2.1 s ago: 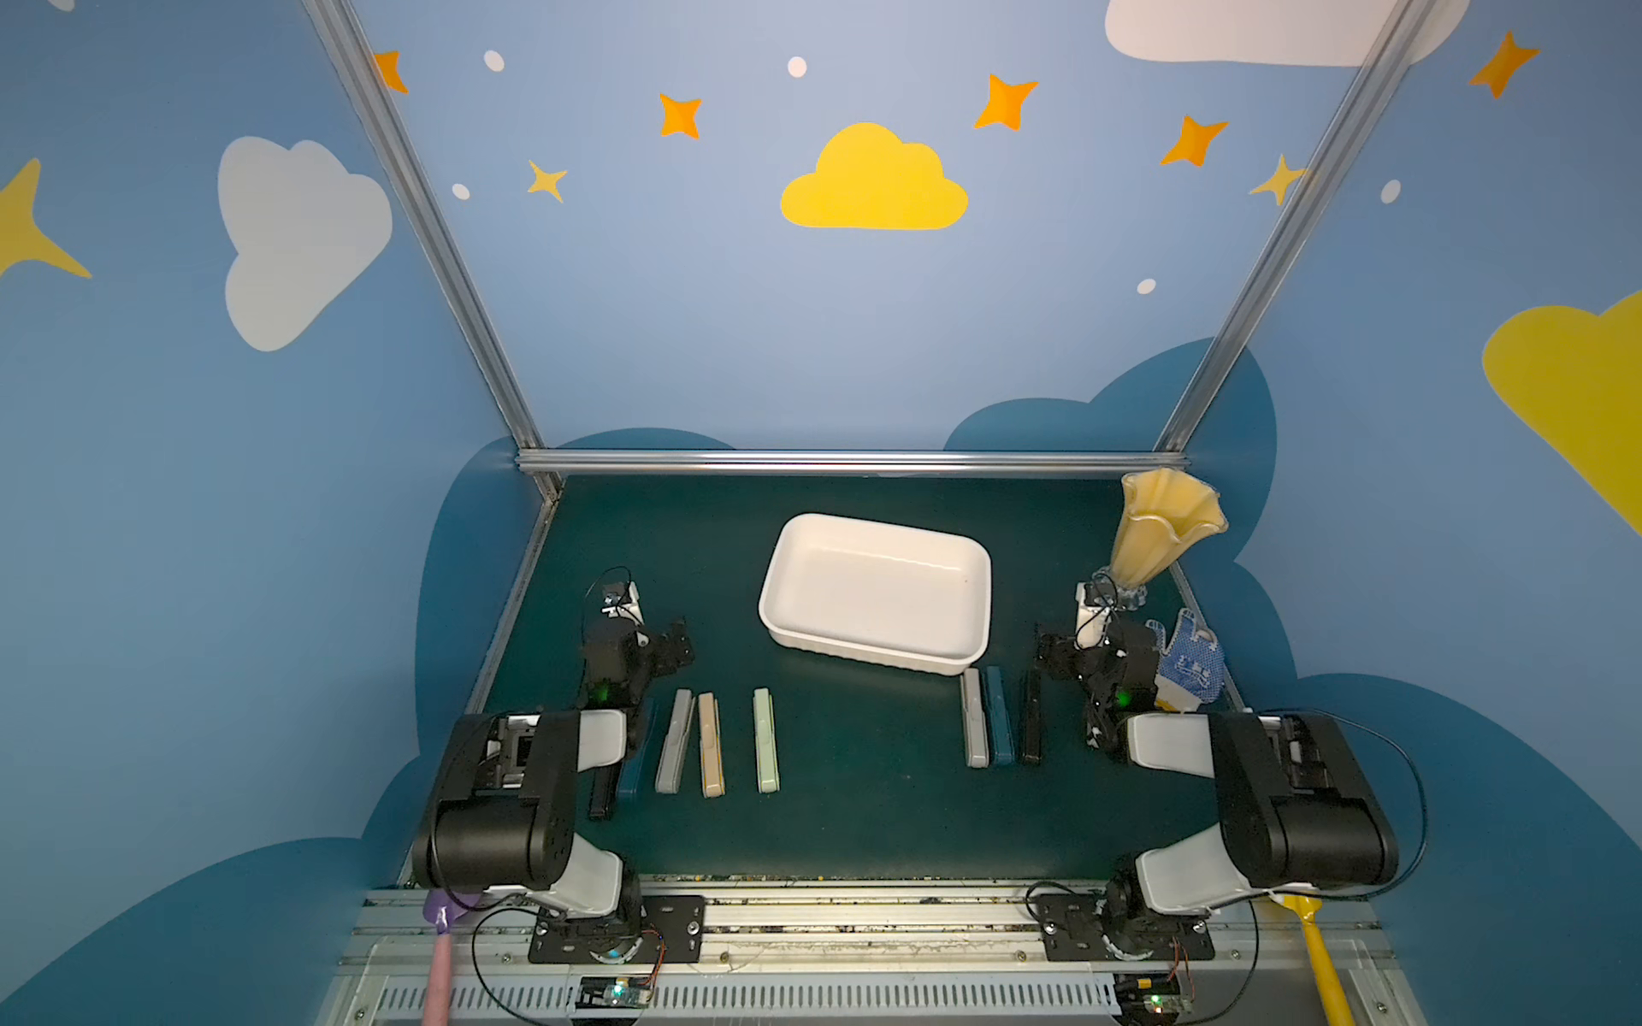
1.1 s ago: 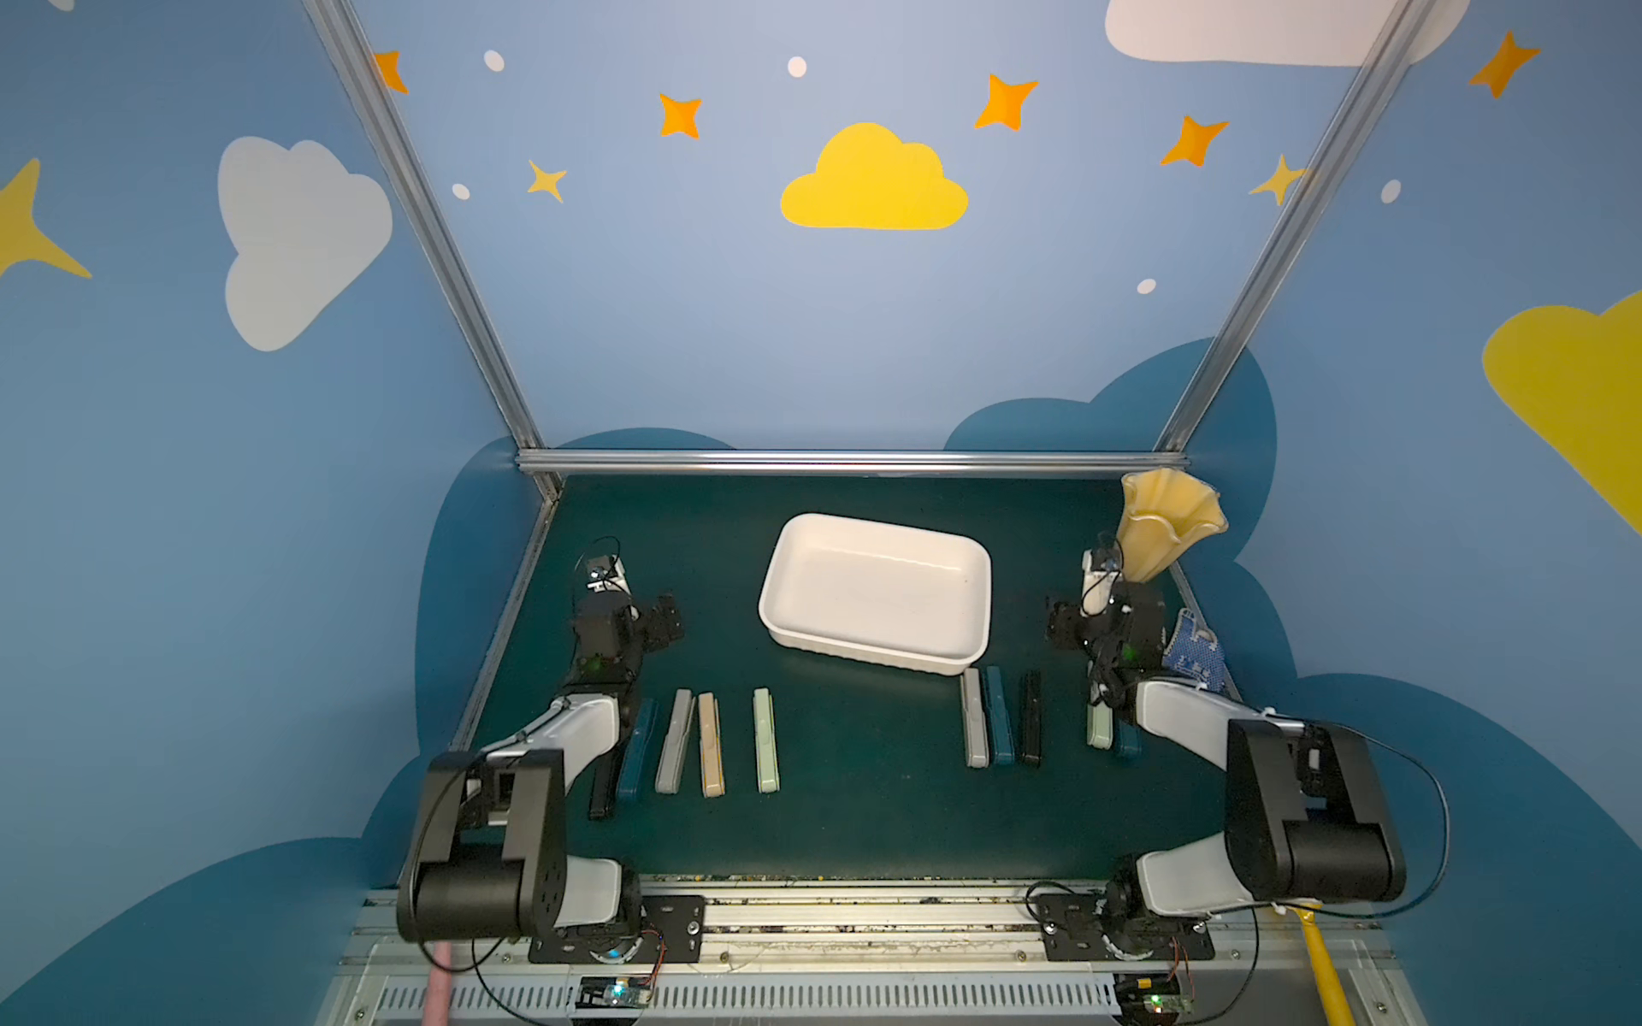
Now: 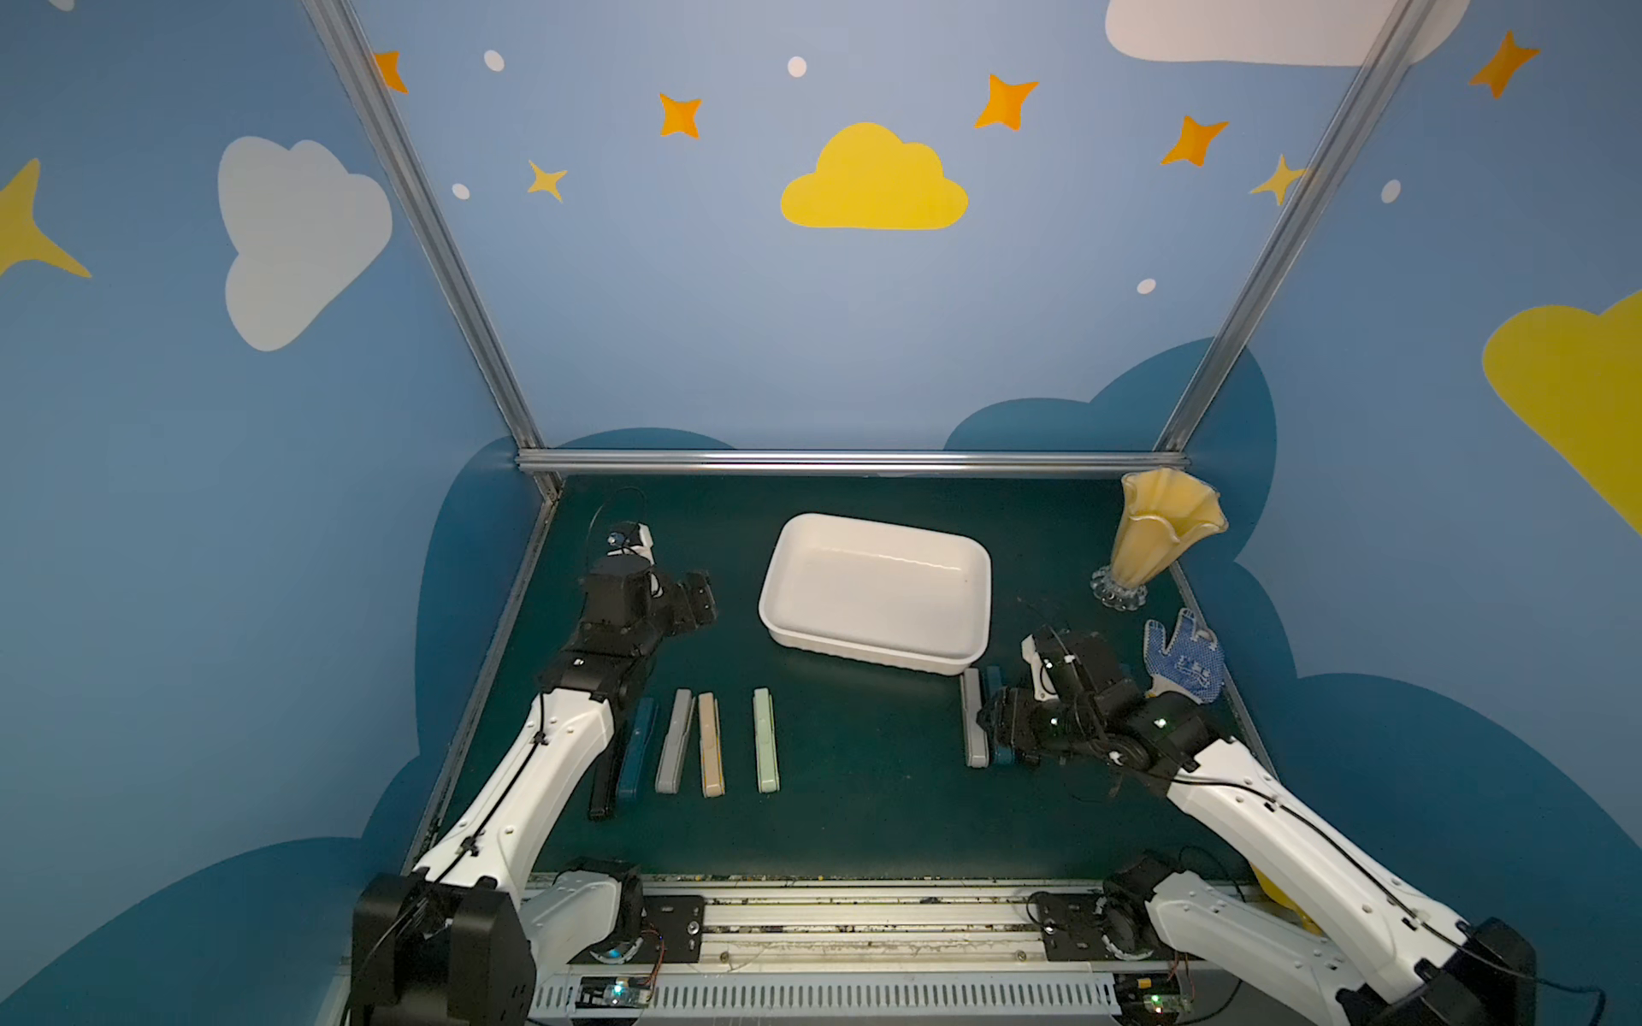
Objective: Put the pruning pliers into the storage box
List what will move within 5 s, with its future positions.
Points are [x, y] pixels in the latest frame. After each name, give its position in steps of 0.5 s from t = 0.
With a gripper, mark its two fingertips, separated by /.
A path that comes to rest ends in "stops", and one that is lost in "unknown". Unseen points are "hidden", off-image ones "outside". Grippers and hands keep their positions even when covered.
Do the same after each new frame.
grey pruning pliers: [972, 716] [972, 716] [972, 716] [972, 716] [972, 716] [972, 717] [974, 706] [977, 683] [965, 644] [890, 590] [842, 582]
left gripper: [613, 539]/[646, 534] [625, 540]/[658, 534] [637, 540]/[670, 535] [649, 541]/[682, 536] [717, 550]/[747, 551] [753, 563]/[777, 566] [761, 573]/[780, 576] [764, 580]/[780, 582] [767, 587]/[780, 590] [772, 610]/[785, 610] [772, 616]/[785, 616]
right gripper: [1026, 644]/[1057, 639] [1005, 663]/[1035, 657] [983, 681]/[1013, 676] [962, 700]/[990, 695] [960, 708]/[989, 704] [961, 714]/[986, 711] [964, 703]/[987, 701] [967, 680]/[990, 678] [954, 641]/[977, 639] [880, 587]/[900, 585] [831, 580]/[852, 580]

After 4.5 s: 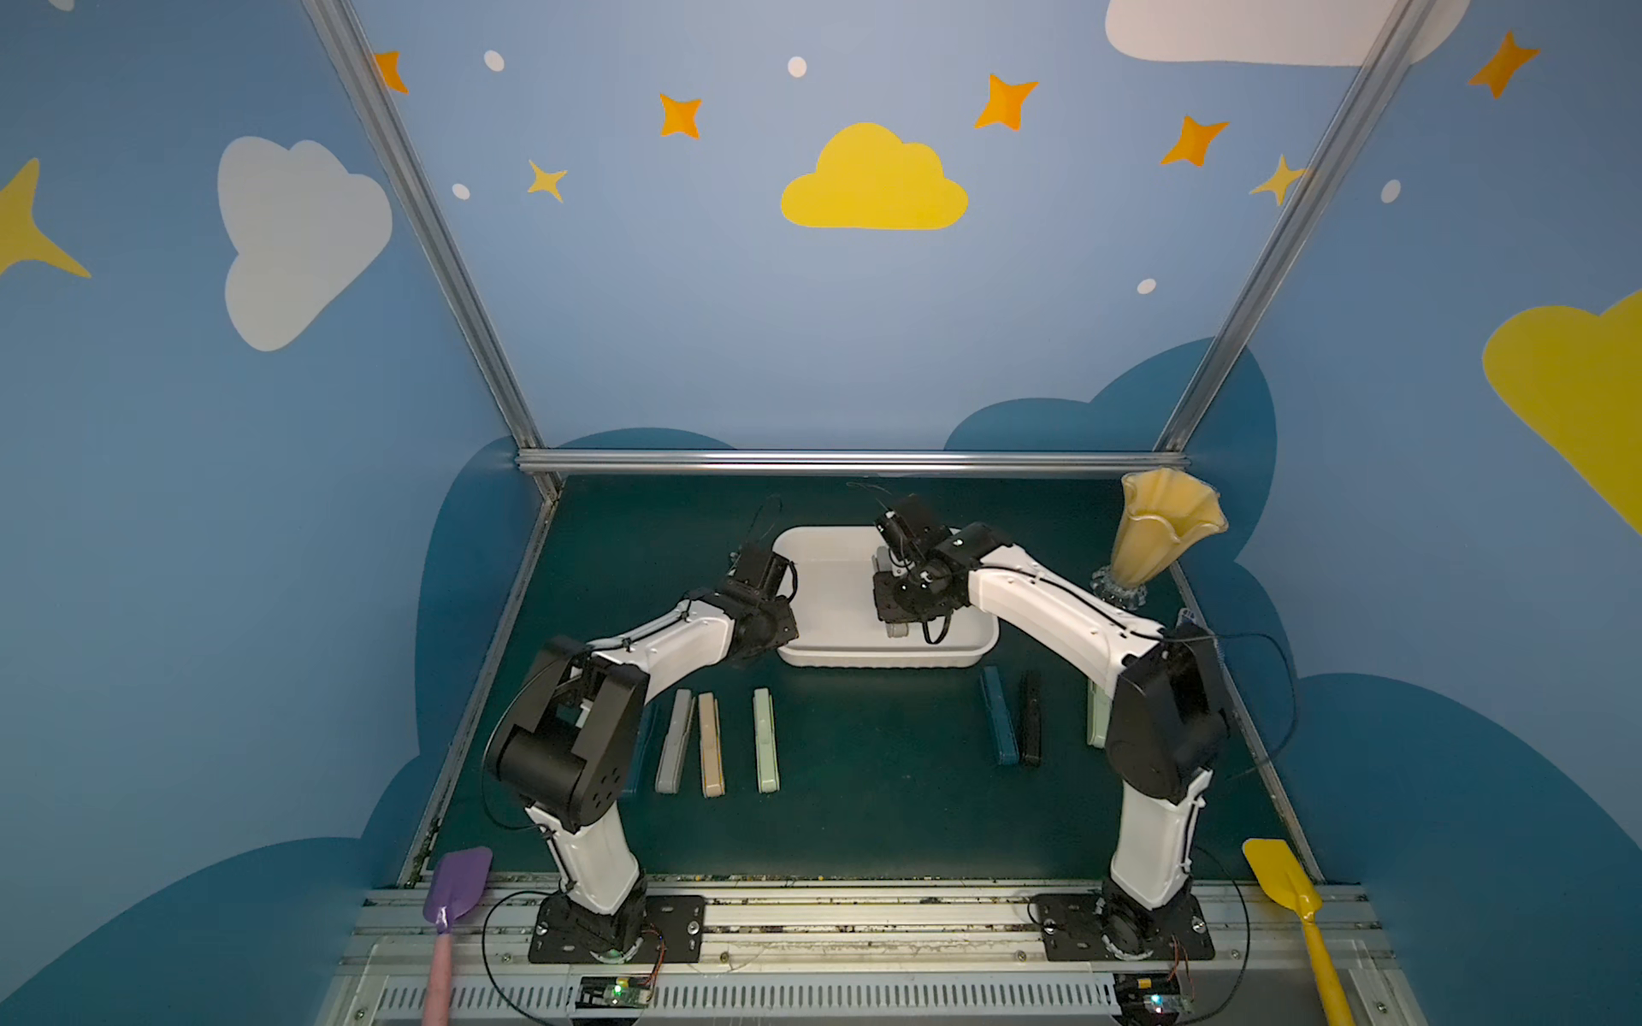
grey pruning pliers: [890, 590] [842, 582] [811, 586] stops
right gripper: [880, 587]/[900, 585] [831, 580]/[852, 580] [802, 583]/[822, 583] [795, 587]/[816, 587] [797, 581]/[823, 581] [831, 577]/[859, 576] [955, 626]/[983, 622] [988, 681]/[1016, 676] [986, 703]/[1014, 700] [983, 709]/[1011, 707] [983, 713]/[1006, 711]

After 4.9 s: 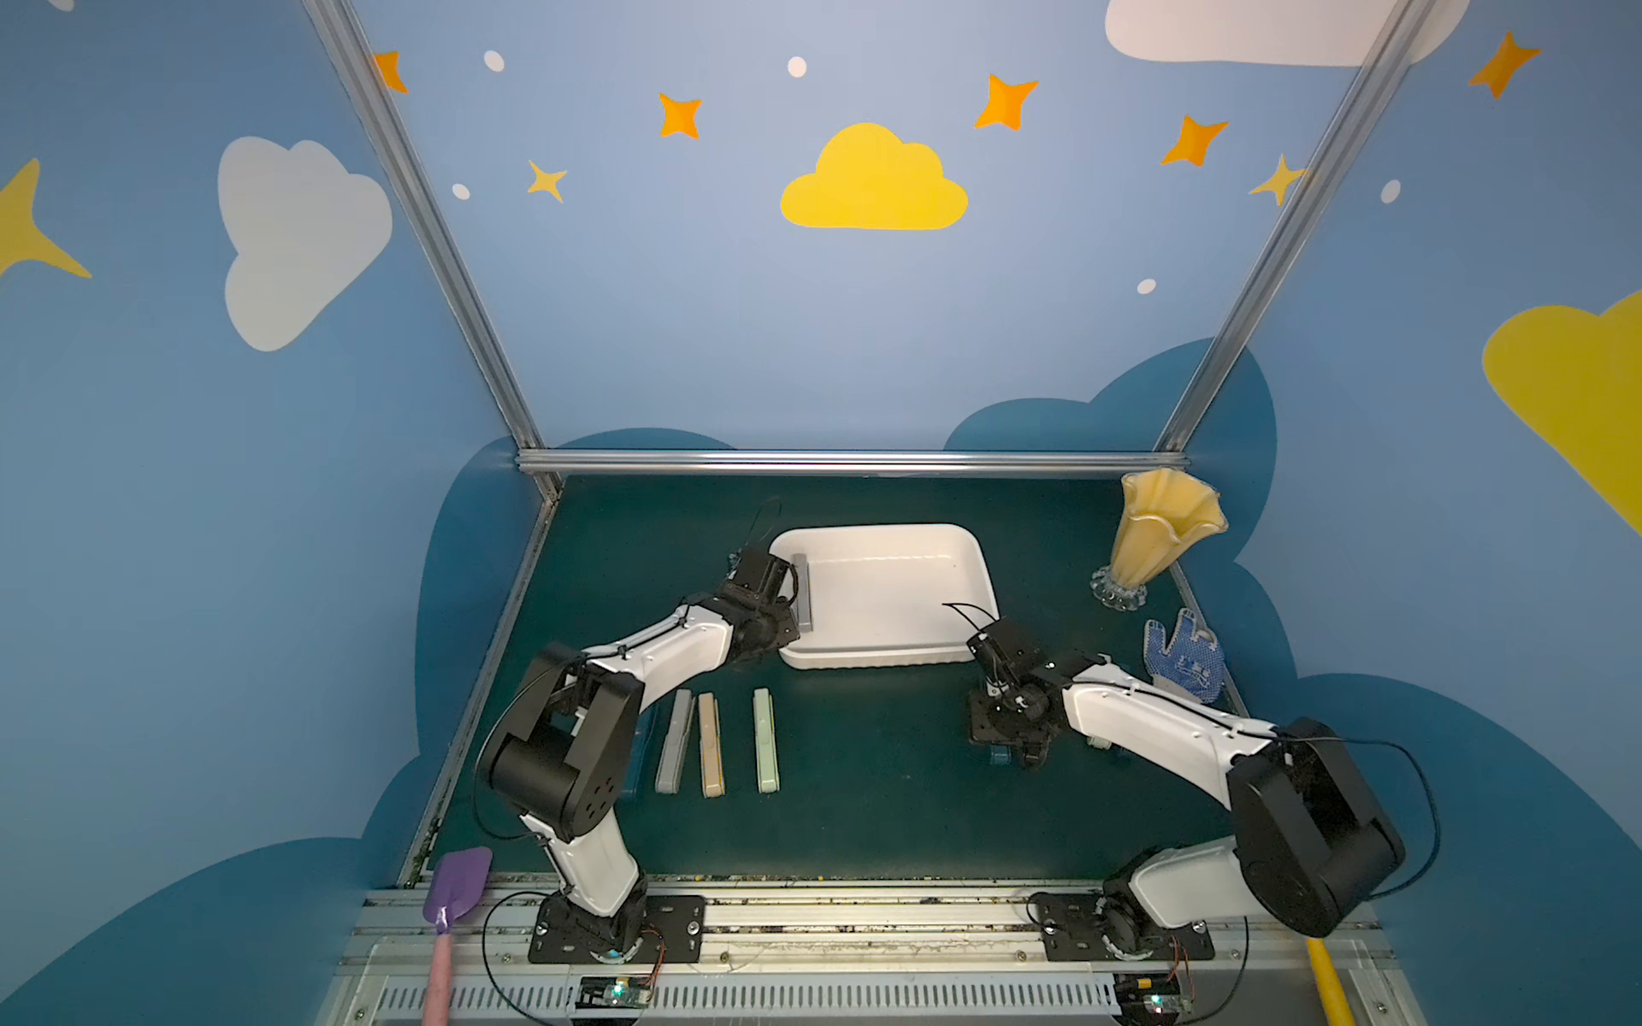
teal pruning pliers: [995, 716] [993, 712] [993, 710] [994, 706] [993, 667] [918, 588] [865, 579] [848, 583] [831, 587] stops
right gripper: [983, 713]/[1006, 711] [983, 712]/[1006, 710] [983, 710]/[1006, 708] [983, 706]/[1007, 704] [983, 667]/[1006, 664] [908, 591]/[930, 586] [858, 581]/[878, 577] [840, 584]/[861, 581] [823, 587]/[844, 585] stops

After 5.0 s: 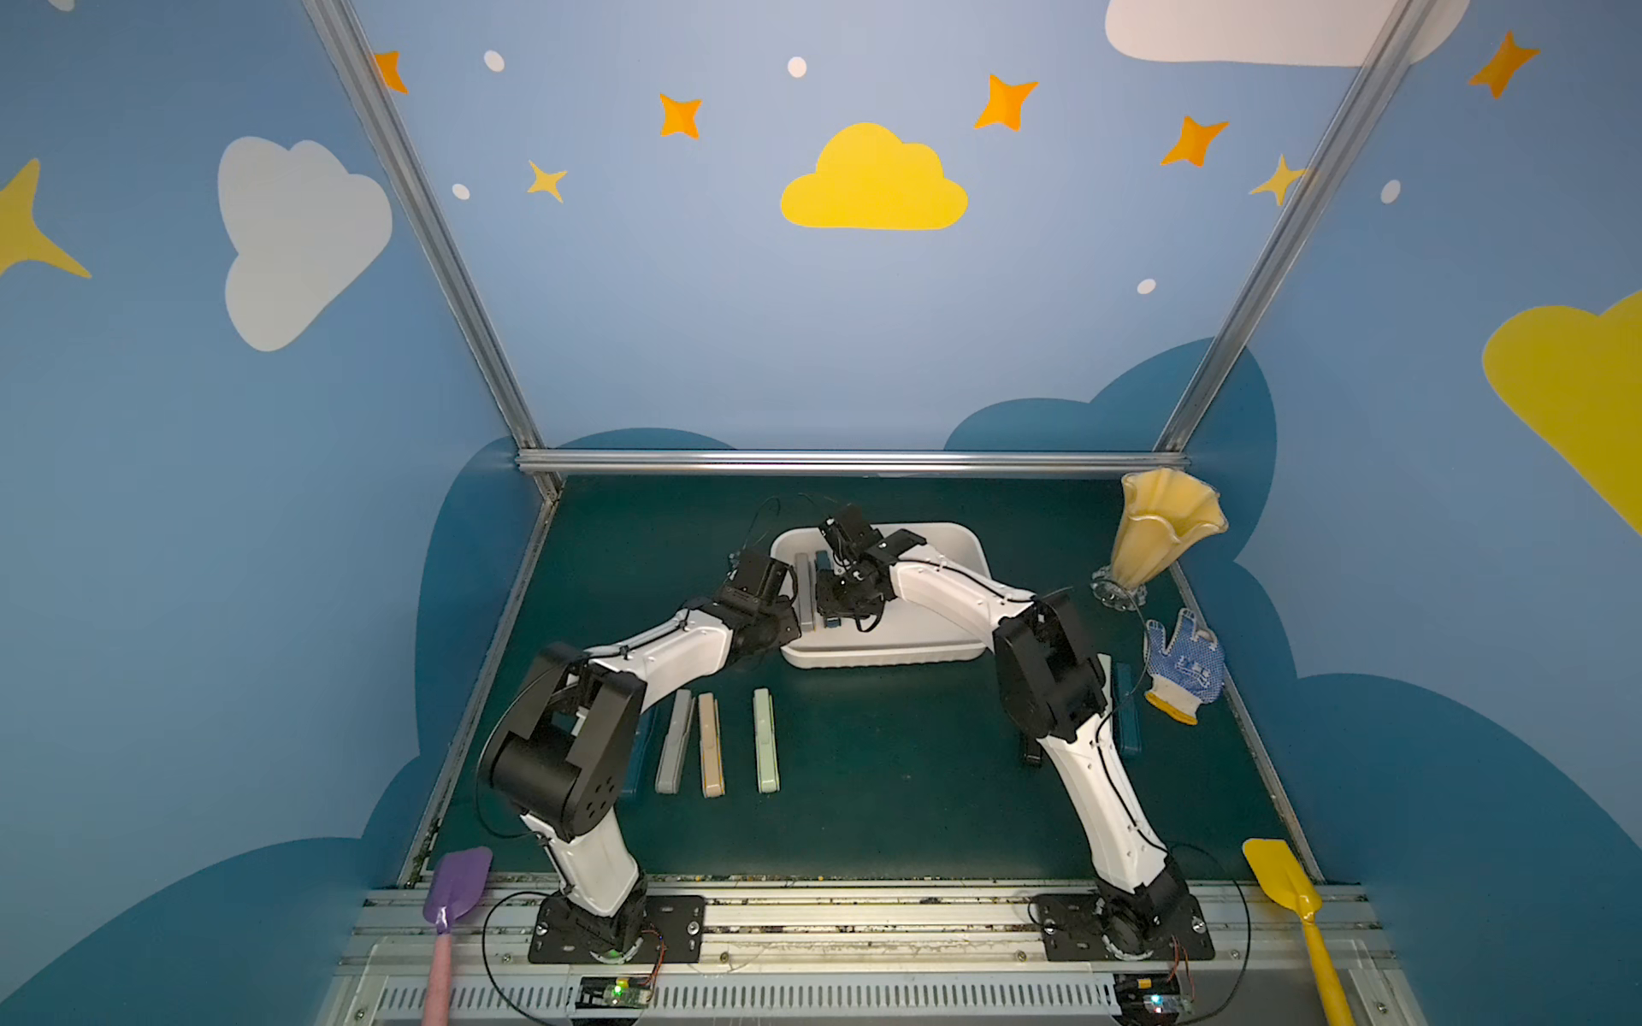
black pruning pliers: [1031, 718] [1031, 718] [1031, 718] [1031, 718] [1031, 718] [1031, 718] [1029, 717] [1027, 716] [1026, 714] [1025, 698] [1003, 650]
right gripper: [813, 587]/[839, 585] [820, 578]/[845, 575] [852, 560]/[878, 556] [970, 588]/[998, 583] [1029, 686]/[1058, 684] [1021, 704]/[1049, 704] [1019, 708]/[1045, 708] [1017, 711]/[1041, 711] [1016, 713]/[1039, 713] [1014, 698]/[1037, 697] [993, 652]/[1016, 647]

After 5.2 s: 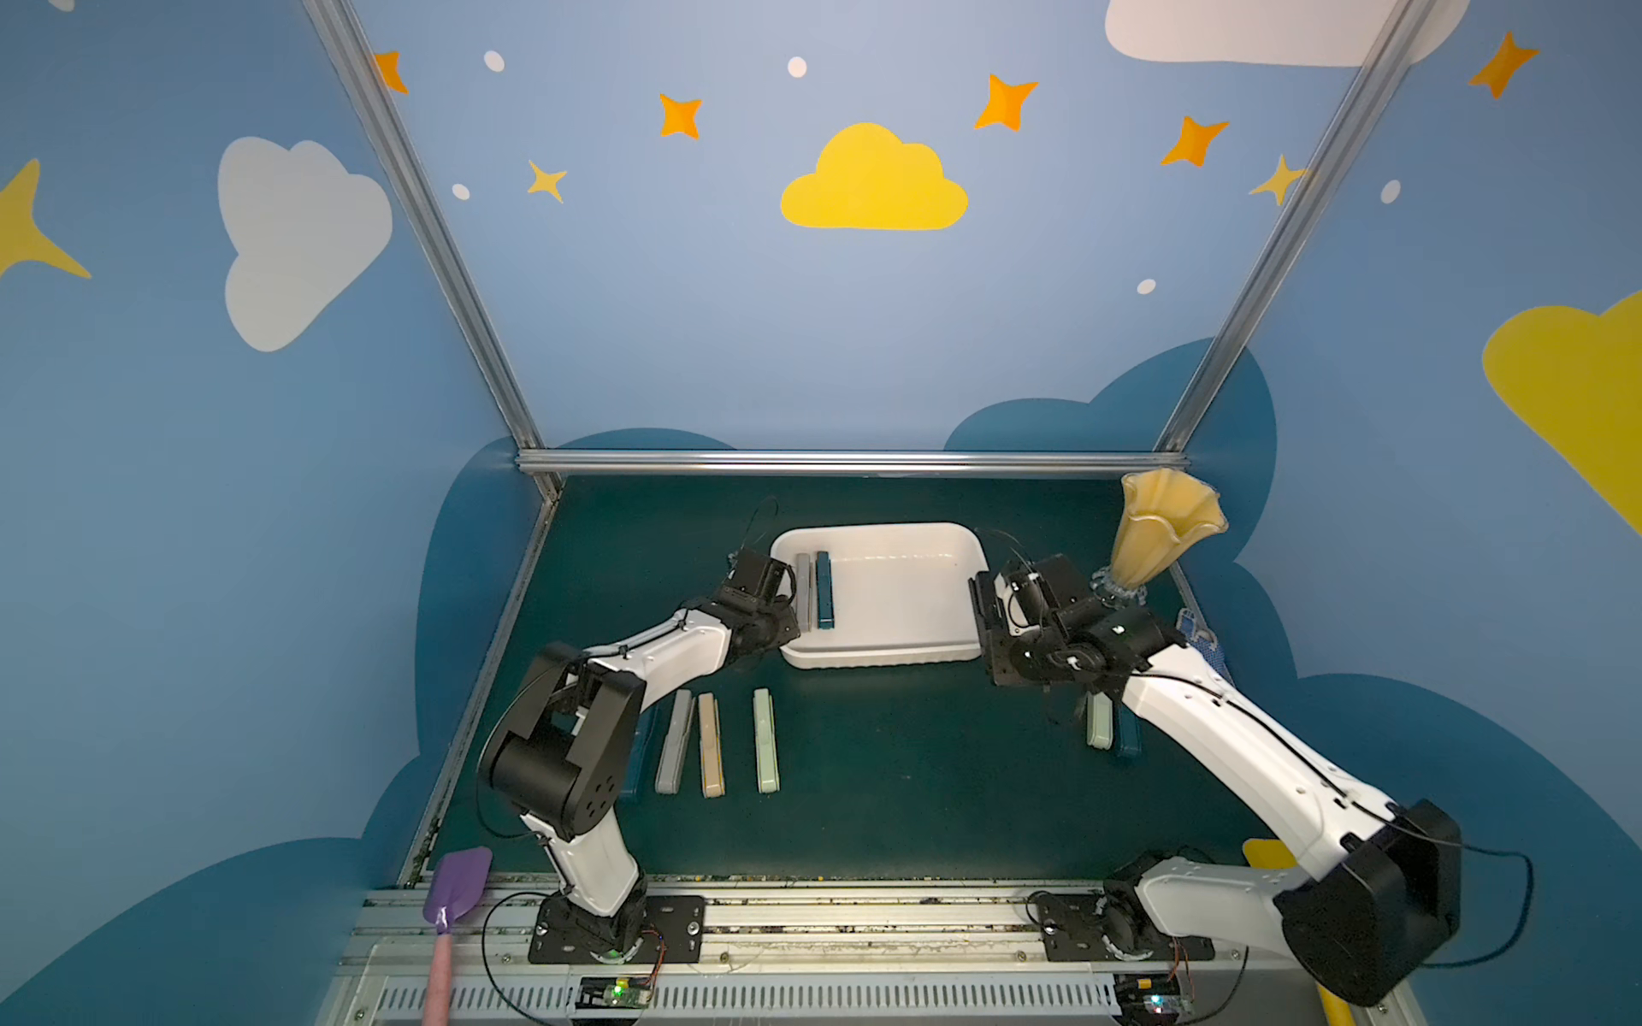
black pruning pliers: [990, 626] [913, 581] [885, 575] [870, 579] [856, 582] stops
right gripper: [980, 628]/[1003, 623] [903, 584]/[926, 578] [875, 578]/[897, 573] [859, 582]/[881, 578] [846, 585]/[867, 582] [843, 585]/[864, 582] [838, 585]/[860, 582] [841, 578]/[866, 575] [893, 553]/[920, 548] [1052, 581]/[1081, 579] [1103, 672]/[1131, 675]

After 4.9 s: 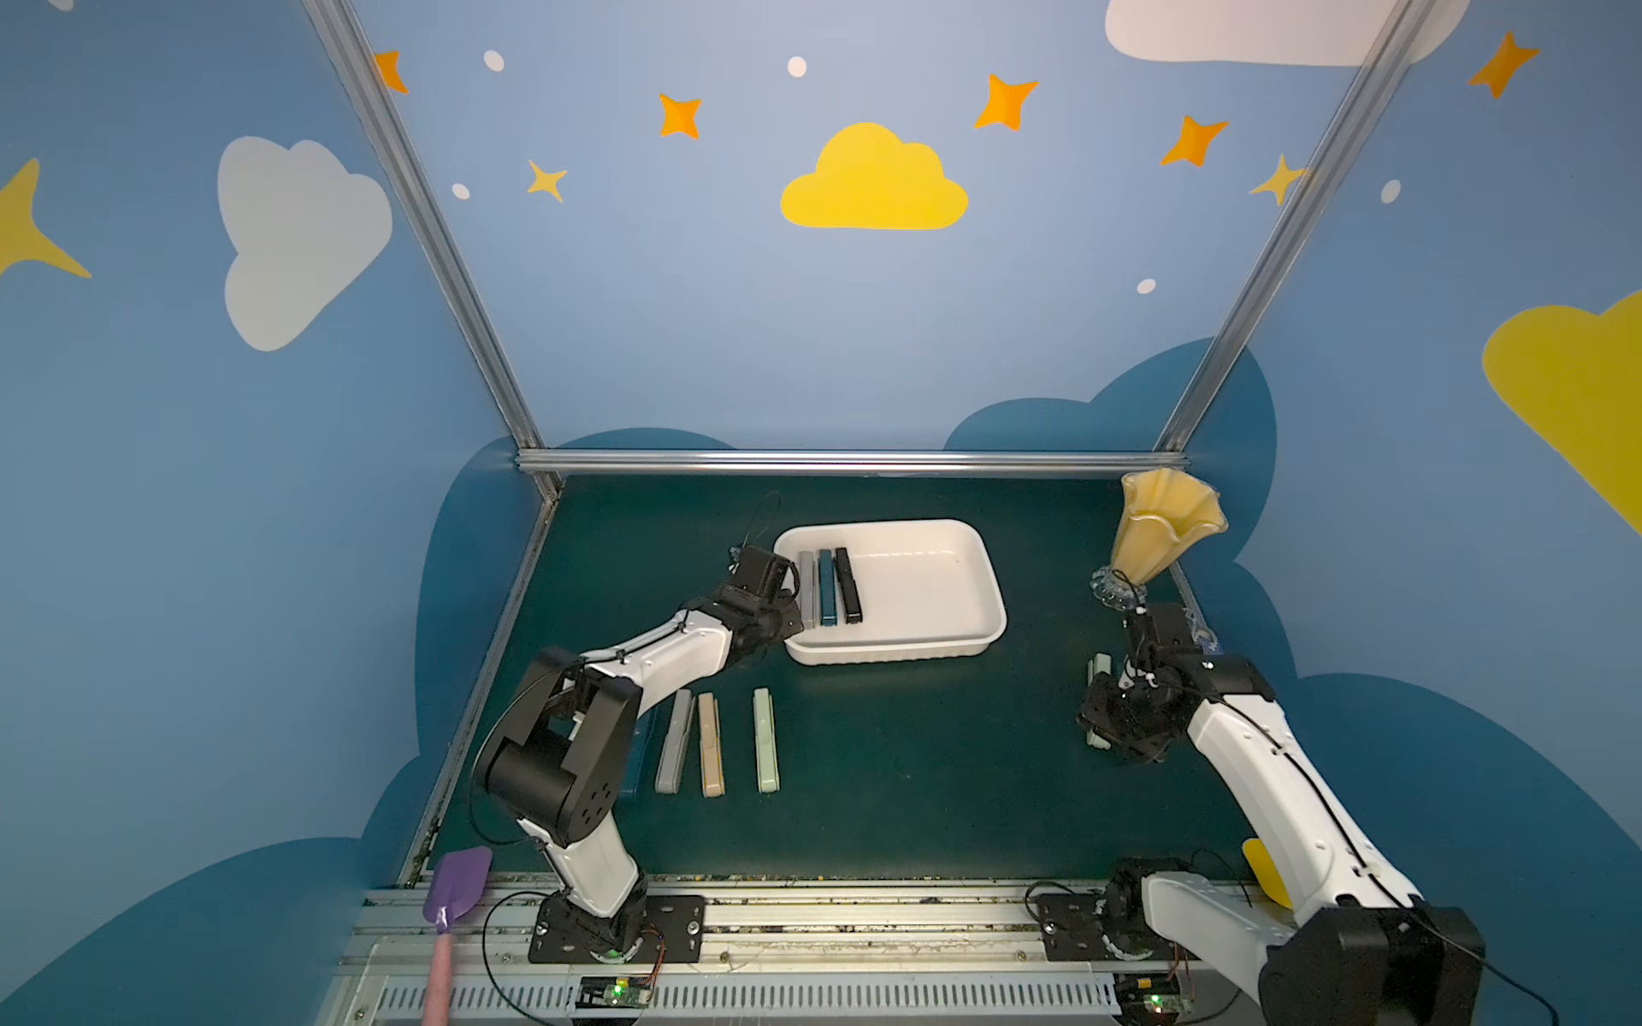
pale green pruning pliers: [1101, 700] [1101, 700] [1101, 700] [1101, 700] [1101, 700] [1093, 698] [1091, 695] [1090, 694] [1088, 690] [1079, 672] [1069, 638]
right gripper: [1106, 667]/[1134, 669] [1090, 693]/[1119, 698] [1088, 693]/[1116, 698] [1088, 690]/[1116, 695] [1088, 692]/[1116, 700] [1083, 690]/[1106, 698] [1080, 692]/[1103, 700] [1079, 691]/[1103, 699] [1078, 688]/[1101, 696] [1069, 672]/[1092, 677] [1058, 641]/[1081, 643]

